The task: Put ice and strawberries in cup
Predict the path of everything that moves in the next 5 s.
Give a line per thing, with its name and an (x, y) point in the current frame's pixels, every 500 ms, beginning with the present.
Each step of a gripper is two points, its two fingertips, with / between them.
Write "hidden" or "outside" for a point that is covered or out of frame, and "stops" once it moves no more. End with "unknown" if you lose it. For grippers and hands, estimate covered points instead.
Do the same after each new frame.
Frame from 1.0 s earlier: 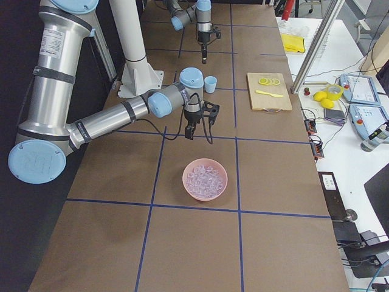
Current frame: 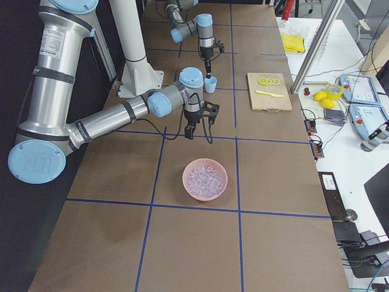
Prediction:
left gripper: (187, 138)/(191, 140) (187, 140)/(191, 141) (187, 141)/(191, 142) (188, 148)/(193, 149) (190, 162)/(195, 162) (191, 179)/(196, 180) (190, 191)/(195, 191) (186, 194)/(192, 194) (185, 196)/(191, 196) (186, 198)/(191, 198) (189, 198)/(195, 198)
right gripper: (207, 78)/(210, 78) (208, 73)/(210, 73) (208, 68)/(210, 68) (207, 51)/(210, 51) (207, 33)/(209, 33) outside outside outside outside outside outside

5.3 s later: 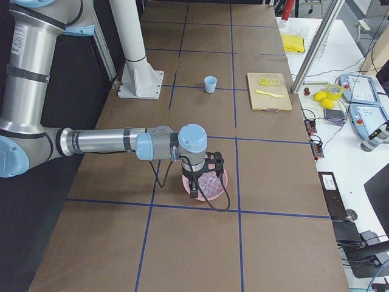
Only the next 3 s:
left gripper: (191, 198)/(197, 198) (193, 198)/(198, 198) (194, 198)/(200, 198) (197, 198)/(203, 198) (201, 201)/(207, 201) (206, 204)/(211, 204) (209, 207)/(215, 206)

